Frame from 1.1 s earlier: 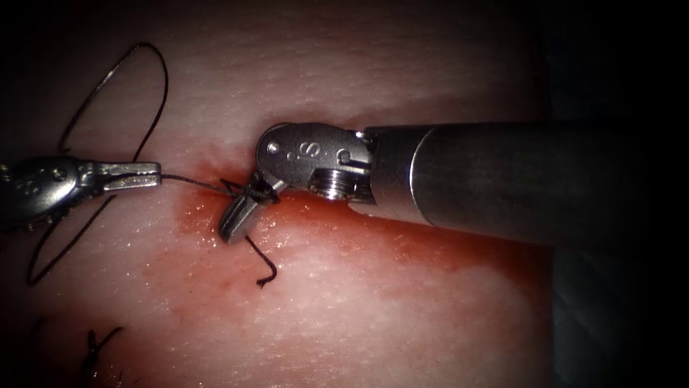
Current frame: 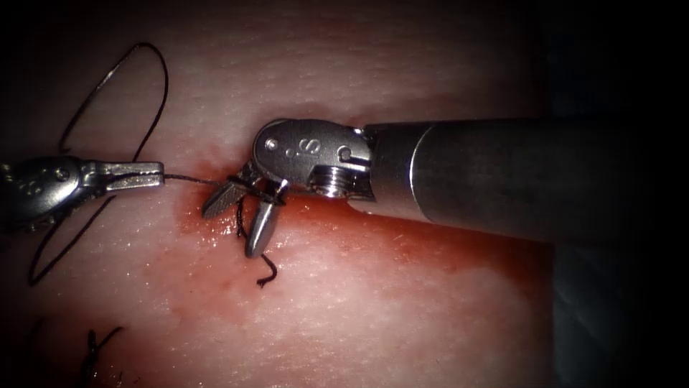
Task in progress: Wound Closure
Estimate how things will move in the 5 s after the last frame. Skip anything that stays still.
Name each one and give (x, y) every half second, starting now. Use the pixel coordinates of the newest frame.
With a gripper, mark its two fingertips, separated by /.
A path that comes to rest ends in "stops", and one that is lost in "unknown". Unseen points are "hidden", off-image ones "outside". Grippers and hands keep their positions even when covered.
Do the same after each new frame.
black suture thread: (151, 183) (152, 186) (157, 190) (155, 191) (153, 197) (158, 213) (165, 224) (167, 231) (169, 238) (170, 246) (168, 248)
curved suture needle: (93, 92) (93, 92) (93, 92) (93, 92) (93, 92) (93, 92) (91, 96) (86, 105) (75, 111) (59, 115) (52, 115)
left gripper: (164, 168)/(164, 181) (164, 168)/(165, 181) (165, 170)/(166, 183) (167, 174)/(168, 187) (159, 200)/(160, 213) (162, 270)/(160, 284) (189, 335)/(187, 350) (194, 356)/(193, 371) outside outside outside
right gripper: (205, 216)/(251, 257) (214, 248)/(266, 287) (227, 272)/(280, 307) (233, 273)/(260, 294) (240, 258)/(250, 264) (242, 219)/(254, 226) (243, 194)/(253, 202) (242, 179)/(251, 186) (241, 167)/(249, 175) (237, 150)/(244, 157) (227, 151)/(235, 158)

